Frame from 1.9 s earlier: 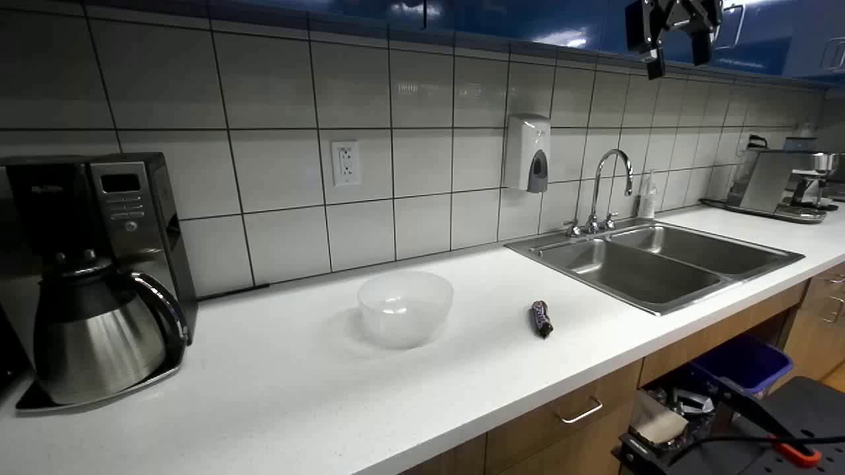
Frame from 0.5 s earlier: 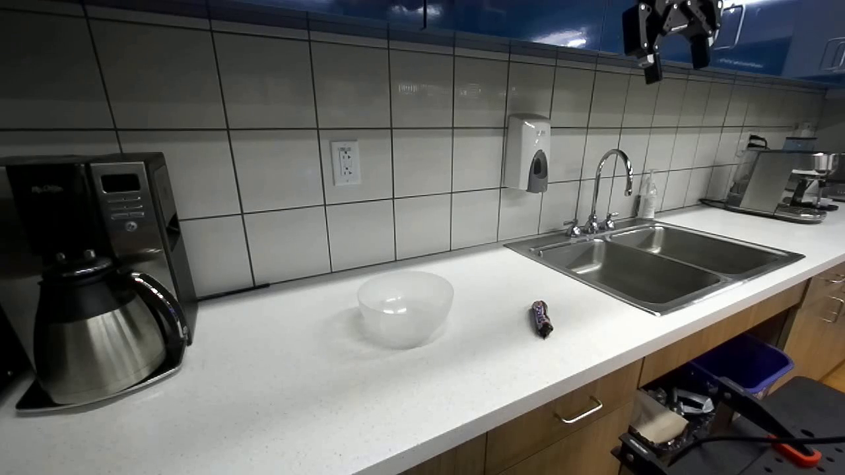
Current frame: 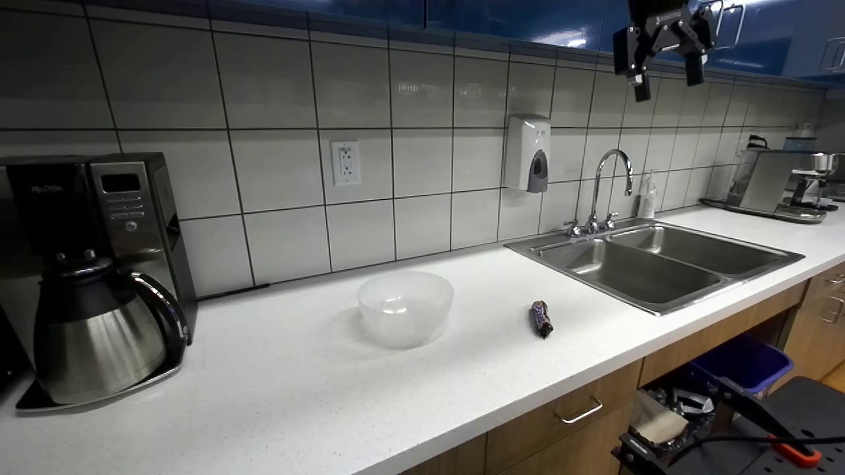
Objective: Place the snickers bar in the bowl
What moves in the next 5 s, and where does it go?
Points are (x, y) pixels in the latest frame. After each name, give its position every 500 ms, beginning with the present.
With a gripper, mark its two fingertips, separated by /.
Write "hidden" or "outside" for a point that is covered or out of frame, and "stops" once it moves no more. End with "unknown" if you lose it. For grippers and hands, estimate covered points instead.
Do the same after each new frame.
gripper: (693, 86)/(647, 101) (681, 108)/(635, 123) (672, 132)/(627, 147) (660, 155)/(617, 170) (645, 176)/(602, 189) (637, 195)/(592, 208) (628, 213)/(583, 225) (617, 225)/(572, 236) (608, 238)/(564, 248) (594, 250)/(551, 259) (583, 259)/(541, 266)

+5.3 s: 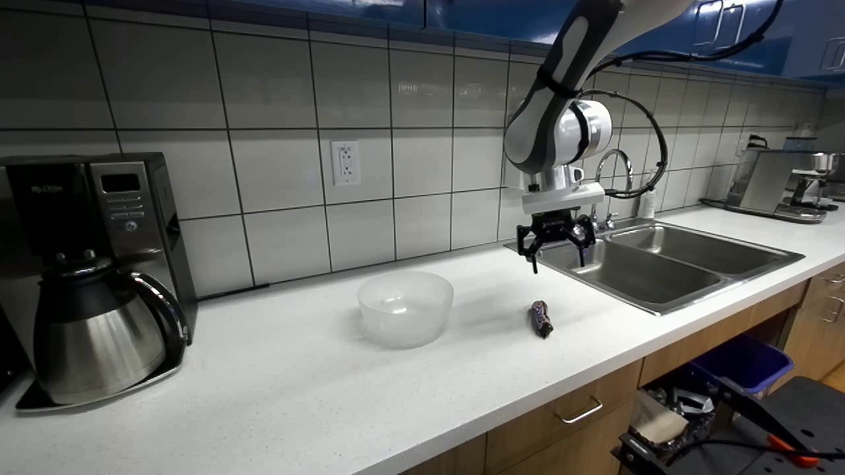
gripper: (580, 266)/(538, 273) (579, 274)/(538, 281) (580, 279)/(539, 287) (579, 281)/(537, 290) (579, 289)/(538, 298) (564, 294)/(525, 302) (560, 301)/(521, 308) (551, 309)/(528, 313) (541, 309)/(533, 310) (539, 306)/(531, 307) (534, 298)/(527, 299)

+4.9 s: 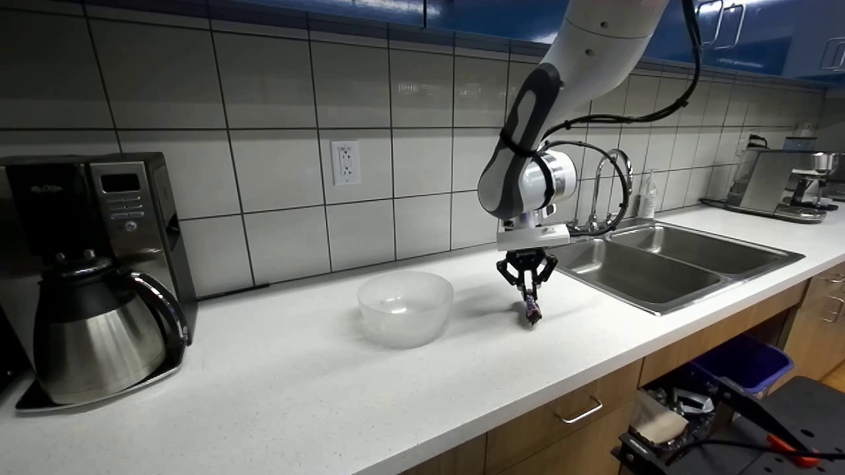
snickers bar: (532, 307) (531, 299) (526, 286) (512, 276) (499, 270) (482, 267) (469, 265) (459, 264) (448, 265) (435, 270) (428, 280)
gripper: (535, 299)/(527, 300) (534, 289)/(526, 291) (526, 275)/(519, 277) (512, 264)/(505, 267) (498, 256)/(491, 259) (479, 254)/(472, 257) (466, 250)/(459, 254) (454, 249)/(447, 253) (444, 250)/(437, 254) (428, 255)/(422, 260) (420, 264)/(414, 269)

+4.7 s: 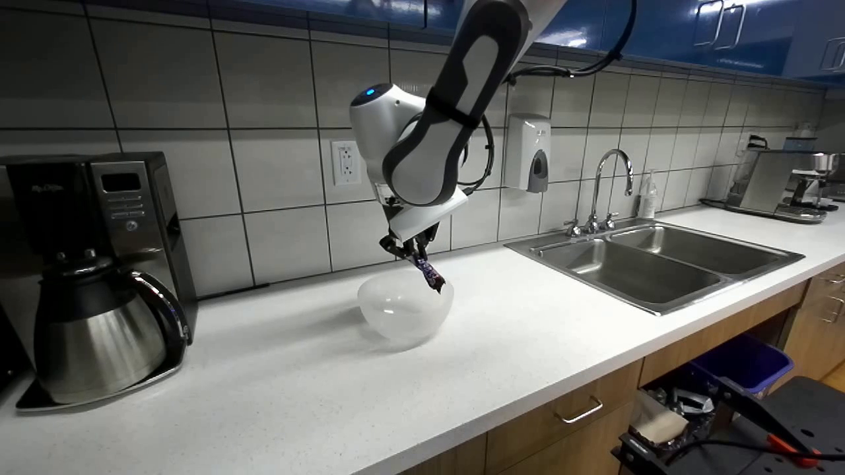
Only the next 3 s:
snickers bar: (429, 273) (428, 285) (405, 315) (400, 320) stops
gripper: (422, 258)/(416, 263) (421, 271)/(415, 276) (426, 281)/(413, 291) (434, 270)/(405, 292) (444, 268)/(415, 292) (463, 258)/(435, 284) (495, 252)/(469, 281)

